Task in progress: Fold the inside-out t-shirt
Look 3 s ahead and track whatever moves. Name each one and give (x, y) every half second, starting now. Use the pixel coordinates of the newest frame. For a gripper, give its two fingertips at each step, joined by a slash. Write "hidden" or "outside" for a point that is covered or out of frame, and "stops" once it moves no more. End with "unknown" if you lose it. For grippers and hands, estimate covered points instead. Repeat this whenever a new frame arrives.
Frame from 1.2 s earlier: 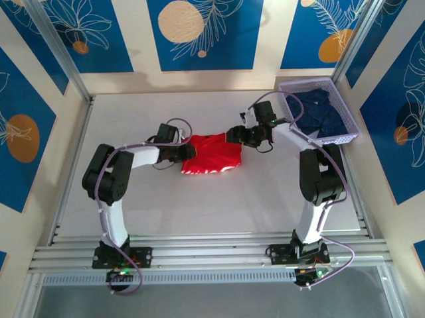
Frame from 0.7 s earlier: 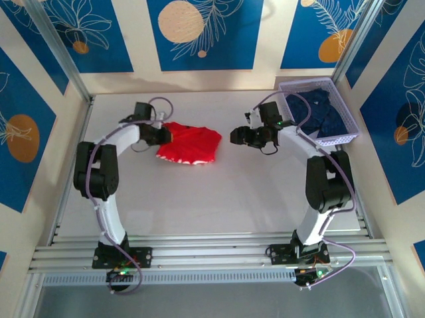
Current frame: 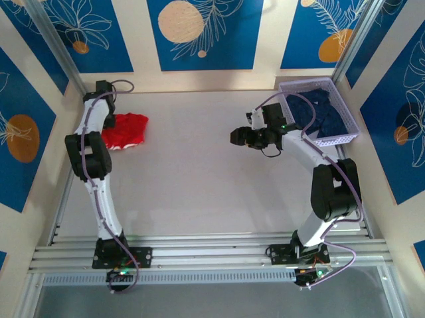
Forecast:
red t-shirt: (118, 132) (103, 135) stops
robot's left gripper: (98, 127)/(100, 127) (76, 118)/(91, 120) (86, 138)/(111, 129) (101, 170)/(124, 161) (113, 158)/(135, 153) (124, 155)/(147, 154) (123, 154)/(146, 153)
robot's right gripper: (231, 139)/(242, 142) (227, 142)/(239, 144) (245, 138)/(269, 135) (266, 154)/(290, 153) (267, 150)/(289, 149) stops

